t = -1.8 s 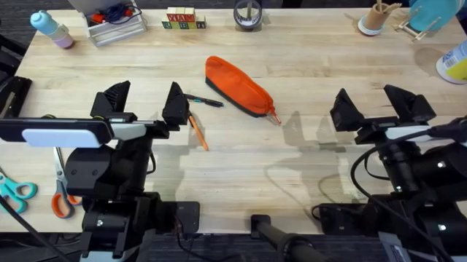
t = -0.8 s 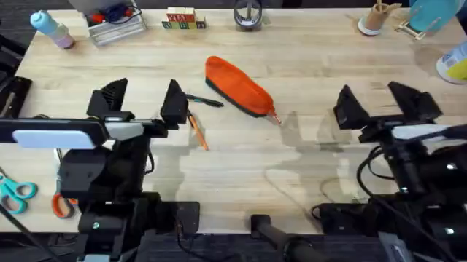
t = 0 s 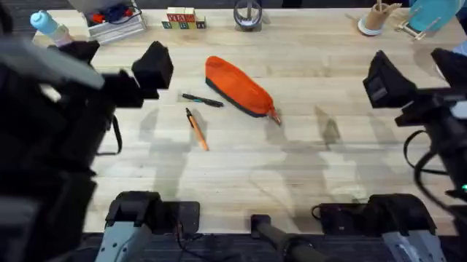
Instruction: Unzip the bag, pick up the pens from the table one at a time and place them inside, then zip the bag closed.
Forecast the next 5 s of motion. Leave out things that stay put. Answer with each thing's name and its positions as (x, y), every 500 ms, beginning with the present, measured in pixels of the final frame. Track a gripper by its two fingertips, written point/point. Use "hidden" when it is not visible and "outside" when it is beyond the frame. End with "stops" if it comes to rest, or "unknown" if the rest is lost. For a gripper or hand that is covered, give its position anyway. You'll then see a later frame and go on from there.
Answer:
robot's left gripper: (98, 42)/(151, 42) (119, 35)/(166, 35) (135, 48)/(176, 51) (137, 50)/(177, 53) (139, 49)/(179, 52) (133, 44)/(176, 44) (132, 28)/(177, 17) (159, 32)/(199, 16) (168, 28)/(203, 5) (189, 52)/(216, 29) (200, 68)/(224, 47)
robot's right gripper: (384, 53)/(435, 52) (366, 49)/(412, 50) (351, 51)/(393, 53) stops

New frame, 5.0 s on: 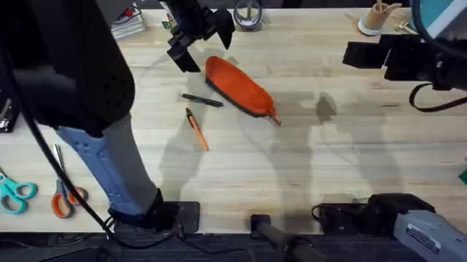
robot's left gripper: (200, 68)/(224, 47) (209, 67)/(224, 53) (213, 60)/(213, 60) stops
robot's right gripper: (351, 51)/(393, 53) (351, 51)/(393, 53) (351, 51)/(393, 53) (351, 51)/(393, 53) (337, 63)/(374, 65) (328, 93)/(361, 88) (302, 112)/(328, 100) (288, 116)/(311, 101) (276, 116)/(296, 99) (268, 115)/(288, 99) (263, 116)/(282, 102)

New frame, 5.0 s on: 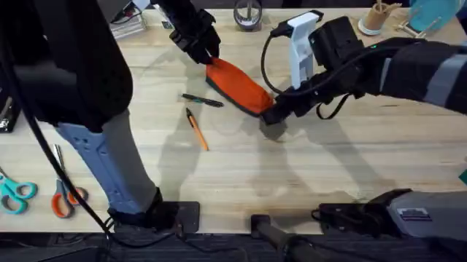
robot's right gripper: (263, 116)/(282, 102) (268, 112)/(277, 106) (271, 109)/(274, 108) (272, 108)/(272, 108) (273, 101)/(273, 101) (274, 97)/(274, 97) (270, 89)/(270, 89) (268, 84)/(268, 84) (254, 76)/(254, 76) (245, 70)/(245, 70) (233, 64)/(233, 64)

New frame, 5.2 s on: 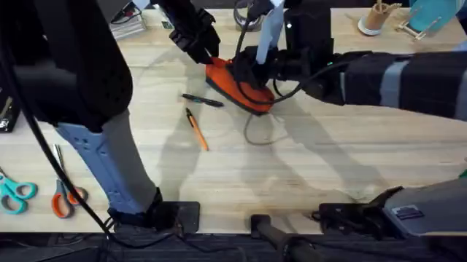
robot's left gripper: (213, 59)/(213, 59) (213, 59)/(213, 59) (213, 59)/(213, 59) (213, 59)/(213, 59) (213, 59)/(213, 59) (212, 60)/(213, 59) (202, 70)/(224, 47) (193, 70)/(218, 50) (180, 51)/(213, 32) (160, 42)/(202, 27) (131, 54)/(180, 48)
robot's right gripper: (227, 64)/(228, 64) (223, 60)/(223, 60) (220, 57)/(220, 57) (219, 58)/(221, 56) (207, 65)/(228, 44) (217, 42)/(241, 19) (238, 40)/(264, 20) (242, 39)/(270, 18) (252, 38)/(280, 18) (257, 44)/(286, 23) (258, 49)/(286, 28)

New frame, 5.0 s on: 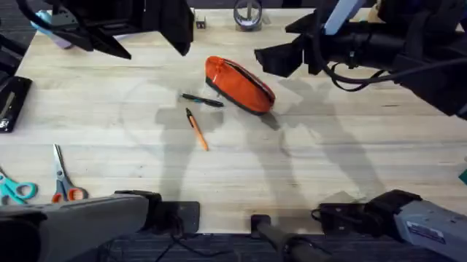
robot's left gripper: (131, 54)/(180, 48) (163, 41)/(199, 58) (153, 40)/(184, 60) (149, 41)/(180, 62) stops
robot's right gripper: (258, 49)/(286, 28) (260, 46)/(290, 24) (261, 53)/(290, 33) (275, 62)/(281, 57) (282, 85)/(282, 85) (280, 100)/(280, 100) (275, 102)/(275, 102) (271, 96)/(271, 96) (263, 88)/(263, 88) (251, 87)/(258, 78) (244, 95)/(262, 73)

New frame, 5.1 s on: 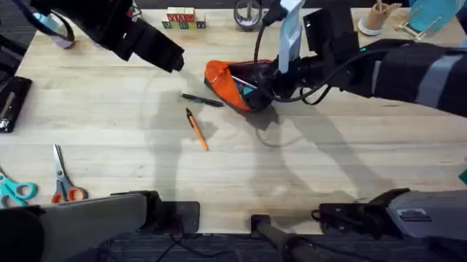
robot's left gripper: (149, 41)/(180, 62) (149, 41)/(180, 62) (149, 42)/(180, 63) (149, 44)/(180, 65) (145, 55)/(184, 55) (143, 66)/(183, 45) (145, 93)/(188, 70) (177, 123)/(211, 103) (184, 145)/(213, 127) (182, 141)/(211, 126) (180, 141)/(209, 126)
robot's right gripper: (244, 94)/(263, 73) (263, 69)/(291, 43) (283, 92)/(313, 64) (291, 103)/(321, 74) (289, 107)/(318, 80) (290, 111)/(317, 84) stops

